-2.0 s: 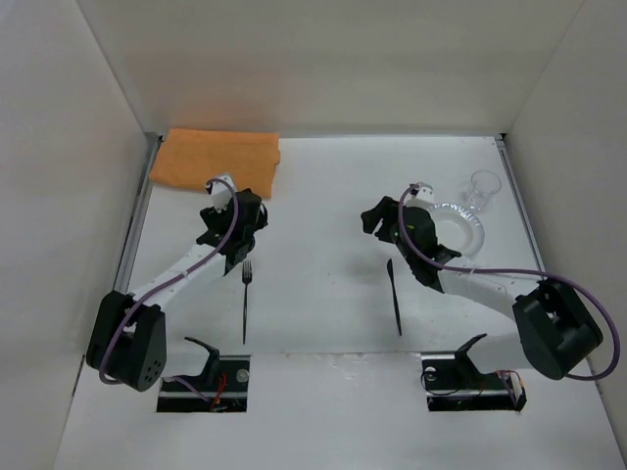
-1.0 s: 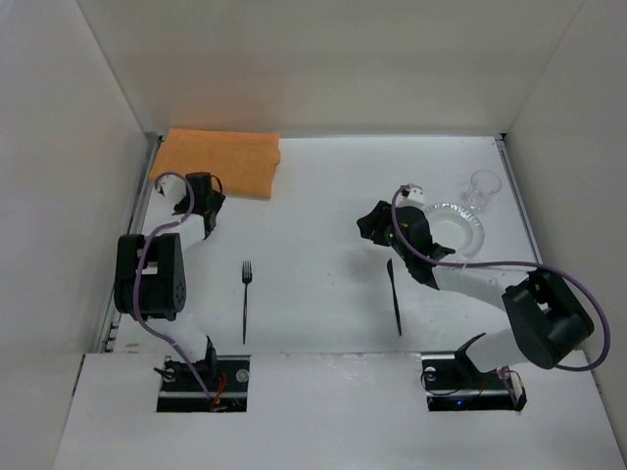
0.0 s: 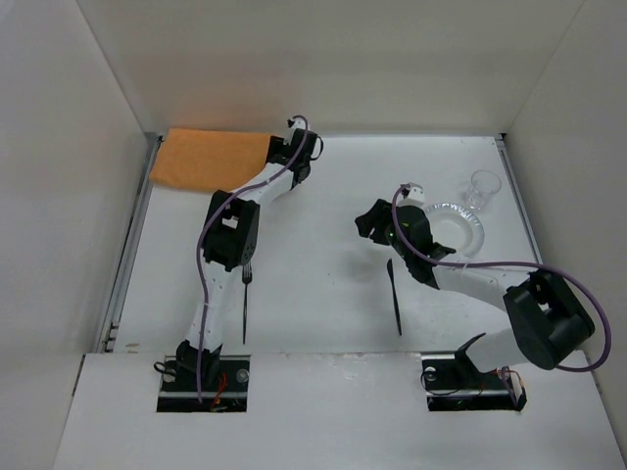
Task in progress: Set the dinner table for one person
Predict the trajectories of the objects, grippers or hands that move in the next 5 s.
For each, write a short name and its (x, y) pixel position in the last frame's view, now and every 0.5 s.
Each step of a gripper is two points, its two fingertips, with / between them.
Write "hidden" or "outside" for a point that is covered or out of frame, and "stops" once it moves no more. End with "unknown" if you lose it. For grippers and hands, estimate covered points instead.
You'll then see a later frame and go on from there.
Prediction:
orange cloth placemat: (216, 162) (243, 168) (271, 177) (282, 182) (282, 182) (282, 182) (281, 182) (280, 184) (276, 192) (273, 203) (269, 207)
left gripper: (272, 143)/(282, 155) (300, 159)/(305, 164) (311, 183)/(324, 182) (323, 186)/(352, 216) (326, 205)/(355, 186) (325, 203)/(348, 190) (320, 196)/(331, 190) (307, 190)/(314, 187) (266, 217)/(272, 218) (242, 226)/(248, 230) (232, 236)/(238, 240)
right gripper: (362, 235)/(357, 219) (374, 232)/(370, 214) (381, 231)/(378, 213) (383, 230)/(379, 213) (404, 226)/(401, 210) (407, 226)/(404, 211) (406, 228)/(404, 212) (397, 227)/(395, 213) (355, 212)/(352, 205) (333, 213)/(330, 208) (329, 227)/(327, 222)

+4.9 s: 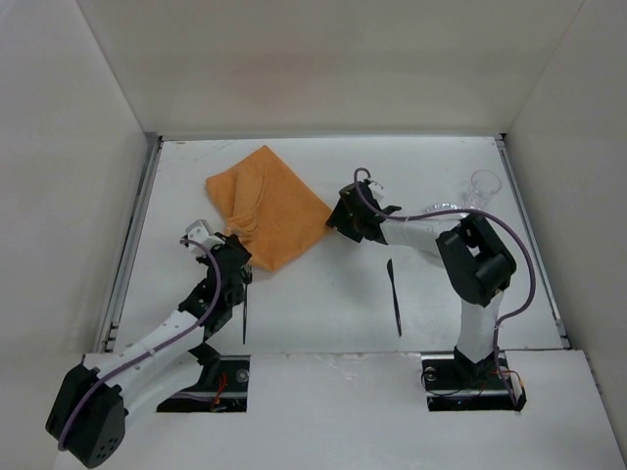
orange cloth placemat: (269, 208) (268, 207) (305, 190) (306, 177) (312, 163) (313, 189) (312, 203) (312, 204) (312, 204) (312, 204) (317, 206)
left gripper: (233, 236)/(239, 240) (228, 236)/(234, 240) (225, 182)/(231, 187) (227, 130)/(234, 136) (238, 161)/(244, 166) (235, 210)/(241, 215) (220, 214)/(245, 237) (230, 219)/(249, 245) (237, 234)/(244, 249) (241, 242)/(244, 249) (242, 244)/(245, 250)
right gripper: (329, 227)/(327, 222) (330, 226)/(328, 221) (371, 168)/(368, 161) (379, 127)/(375, 120) (386, 151)/(383, 144) (389, 215)/(387, 209) (394, 238)/(390, 225) (379, 245)/(375, 232) (383, 247)/(381, 238) (389, 248)/(387, 243) (394, 252)/(392, 247)

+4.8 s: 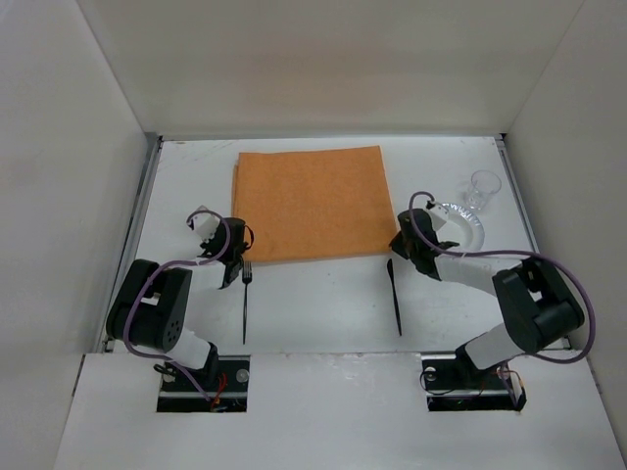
orange cloth placemat: (313, 205) (323, 210) stops
white plate: (451, 231) (451, 231) (451, 231) (451, 231) (451, 232) (455, 233) (412, 220) (354, 206) (320, 204) (316, 211) (316, 211)
left gripper: (241, 242)/(244, 249) (244, 247)/(247, 253) (233, 232)/(252, 246) (235, 225)/(263, 246) (242, 229)/(269, 250) (243, 229)/(271, 251) (238, 229)/(266, 250) (233, 229)/(262, 249) stops
right gripper: (392, 249)/(390, 244) (397, 258)/(395, 253) (424, 255)/(419, 243) (455, 254)/(450, 242) (465, 256)/(461, 248) (467, 255)/(464, 250) (431, 238)/(428, 232) (375, 218)/(372, 213) (339, 212)/(336, 207) (352, 220)/(346, 212) (415, 211)/(410, 196)

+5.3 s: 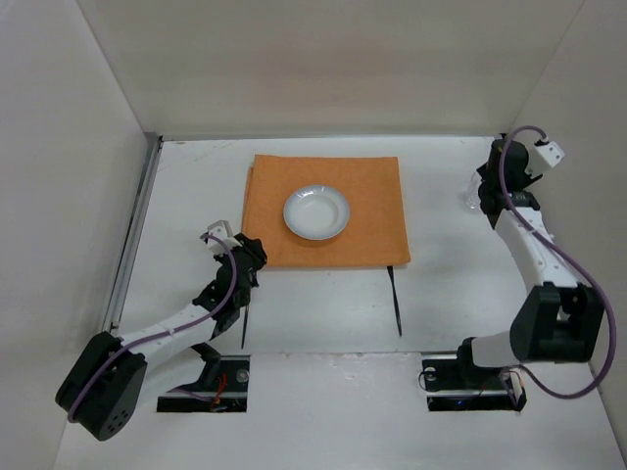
clear cup: (482, 190) (482, 190) (478, 190) (450, 156) (390, 157) (374, 169) (379, 172) stops
black knife: (395, 297) (395, 297) (395, 297) (395, 297) (395, 297) (395, 297) (395, 297) (395, 297) (395, 297) (386, 301) (363, 302)
right gripper: (482, 193)/(479, 171) (489, 191)/(485, 182) (482, 192)/(480, 186) (459, 163)/(456, 158) (400, 159)/(398, 154) (380, 167)/(379, 161) (380, 185)/(385, 166) (390, 282)/(386, 248) (390, 295)/(385, 271) (382, 291)/(388, 289) (359, 289)/(365, 287)

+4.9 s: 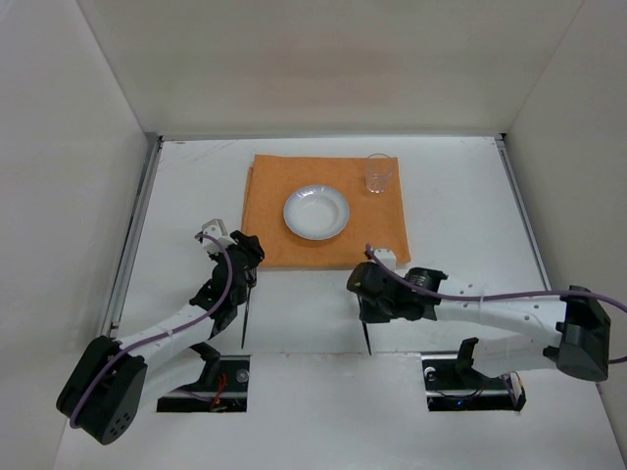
black knife: (362, 312) (368, 246) (359, 223) stops
black fork: (248, 305) (248, 305) (248, 305) (248, 305) (248, 305) (248, 305) (248, 305) (249, 305) (252, 302) (262, 278) (271, 230)
left gripper: (236, 232)/(263, 254) (236, 232)/(263, 254) (237, 232)/(263, 254) (236, 235)/(260, 259) (235, 245)/(255, 274) (238, 281)/(261, 291) (238, 290)/(261, 296) (242, 290)/(256, 294) (248, 287)/(254, 288) (258, 263)/(264, 264) (268, 217)/(274, 218)
right gripper: (358, 299)/(363, 297) (365, 236)/(371, 234) (356, 217)/(361, 215) (355, 220)/(363, 208) (358, 226)/(370, 194) (357, 232)/(370, 203) (356, 231)/(370, 203) (358, 232)/(373, 202) (360, 232)/(376, 202) (361, 231)/(378, 201) (370, 230)/(389, 201)

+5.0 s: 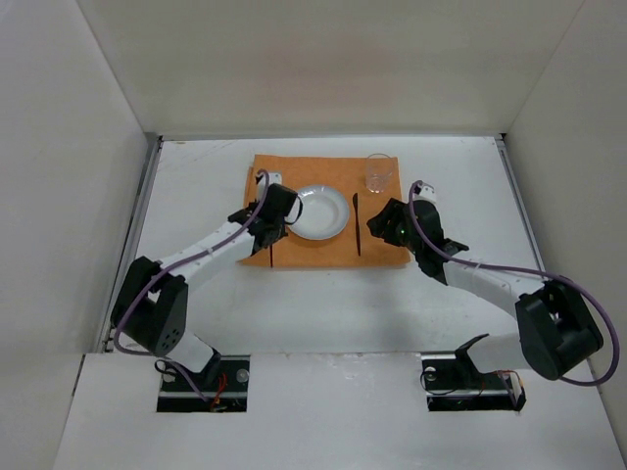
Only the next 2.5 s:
left gripper: (267, 217)/(273, 218) (275, 213)/(281, 213) (270, 212)/(276, 212) (249, 197)/(282, 216) (226, 217)/(253, 245) (207, 231)/(236, 258)
right gripper: (370, 230)/(389, 201) (369, 231)/(388, 203) (369, 231)/(388, 203) (369, 231)/(388, 203) (414, 241)/(414, 216) (430, 247)/(423, 223)

